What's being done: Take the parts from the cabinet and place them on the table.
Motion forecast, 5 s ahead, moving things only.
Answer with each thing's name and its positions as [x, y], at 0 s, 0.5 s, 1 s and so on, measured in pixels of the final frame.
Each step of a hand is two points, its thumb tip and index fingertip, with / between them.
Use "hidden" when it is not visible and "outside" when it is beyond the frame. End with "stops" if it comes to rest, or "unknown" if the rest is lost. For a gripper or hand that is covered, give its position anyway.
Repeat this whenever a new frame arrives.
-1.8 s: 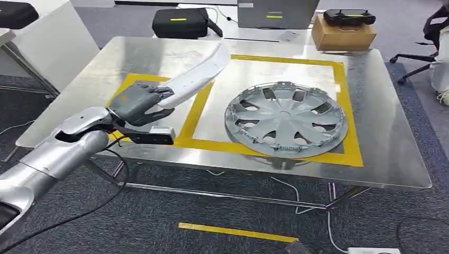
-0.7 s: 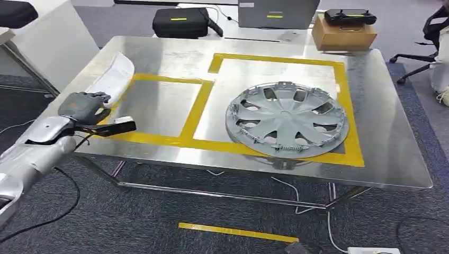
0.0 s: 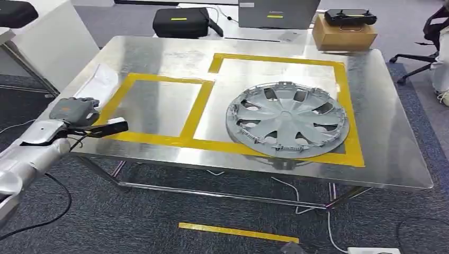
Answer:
white plastic mirror cover: [95, 88] [112, 90] [120, 93] [127, 96] [131, 97] [132, 98] [133, 99] [134, 100] [138, 103] [142, 106] [145, 109]
grey five-fingered robot hand: [99, 114]/[99, 102] [114, 116]/[113, 104] [120, 119]/[119, 106] [126, 122]/[126, 109] [130, 123]/[130, 111] [131, 124]/[131, 111] [131, 124]/[132, 112] [132, 125]/[132, 112] [134, 127]/[134, 108] [137, 129]/[136, 105] [140, 130]/[136, 102]

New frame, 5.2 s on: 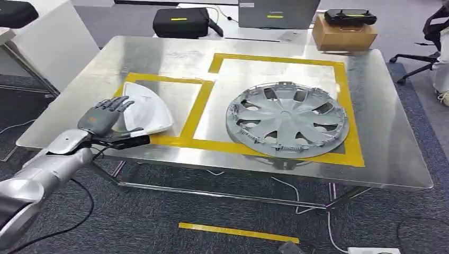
grey five-fingered robot hand: [143, 128]/[134, 102] [107, 124]/[97, 96] [85, 123]/[71, 96] [45, 137]/[30, 114] [20, 146]/[4, 126] outside outside outside outside outside outside

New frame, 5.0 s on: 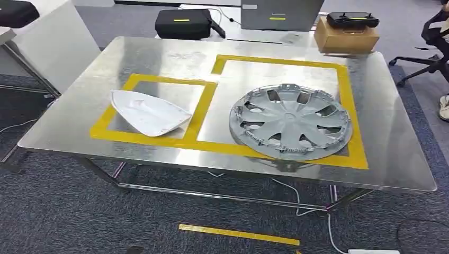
white plastic mirror cover: [149, 113] [152, 113] [140, 110] [160, 102] [153, 100] [160, 97] [168, 94] [174, 91] [173, 89] [180, 85] [178, 82]

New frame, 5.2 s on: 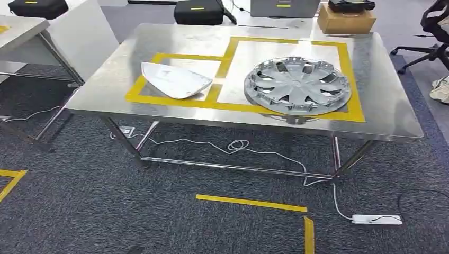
white plastic mirror cover: [175, 81] [183, 75] [182, 71] [185, 67] [188, 62] [188, 59] [189, 56] [199, 51] [191, 48] [198, 45] [195, 43]

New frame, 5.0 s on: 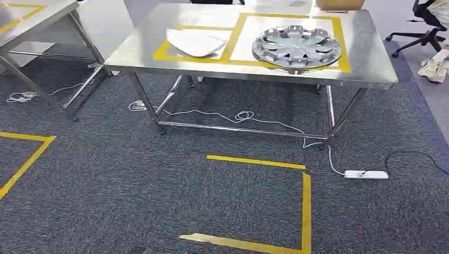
white plastic mirror cover: [195, 43] [201, 40] [201, 38] [200, 35] [198, 34] [204, 30] [204, 32] [204, 32] [201, 31] [155, 35] [109, 40]

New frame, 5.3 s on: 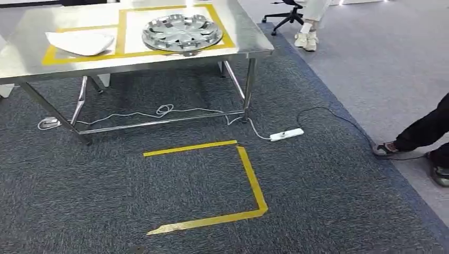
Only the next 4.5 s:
white plastic mirror cover: [81, 43] [18, 61] hidden hidden hidden hidden hidden hidden hidden hidden
human hand on the left: outside [389, 55]/[382, 60] [334, 47]/[330, 52] [280, 39]/[277, 44] [226, 31]/[224, 36] [170, 34]/[169, 39] [120, 37]/[119, 43] [57, 51]/[59, 58] [11, 60]/[14, 67] outside
human hand on the right: outside outside outside outside [323, 39]/[328, 41] [265, 34]/[269, 36] [217, 31]/[221, 33] [157, 35]/[163, 37] [105, 42]/[111, 44] [56, 54]/[62, 56]

